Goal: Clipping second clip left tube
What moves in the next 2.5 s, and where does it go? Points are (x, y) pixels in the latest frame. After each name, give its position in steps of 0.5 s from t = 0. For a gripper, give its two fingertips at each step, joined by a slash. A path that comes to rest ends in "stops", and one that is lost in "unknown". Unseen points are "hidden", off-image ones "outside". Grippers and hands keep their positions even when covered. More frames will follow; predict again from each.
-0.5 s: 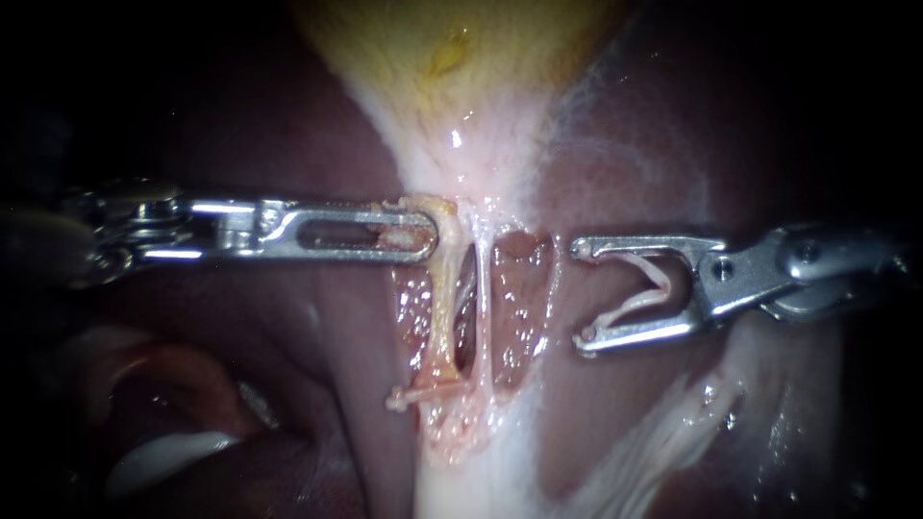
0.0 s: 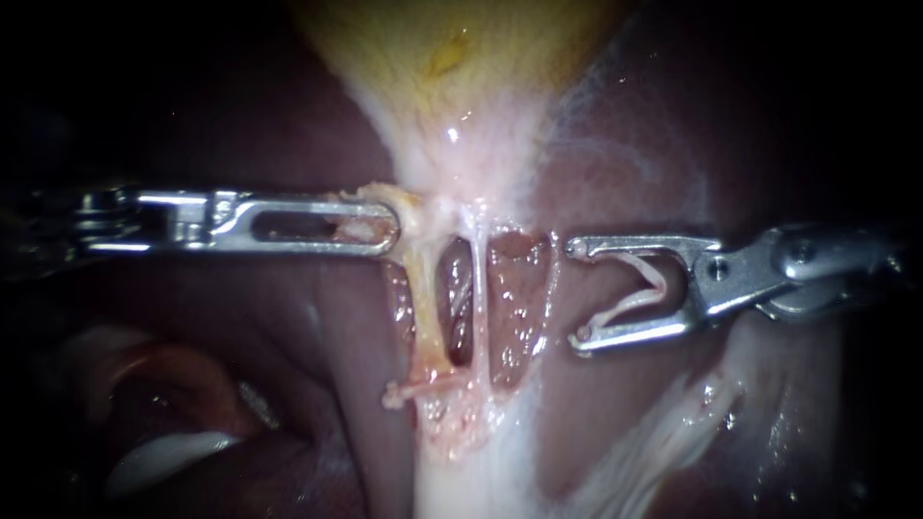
white surgical clip: (623, 293) (609, 298) (516, 326) (464, 350) (437, 373) (414, 381)
right gripper: (567, 247)/(571, 342) (552, 252)/(557, 349) (469, 287)/(466, 376) (433, 308)/(412, 399) (385, 342)/(384, 420) (365, 358)/(363, 418)

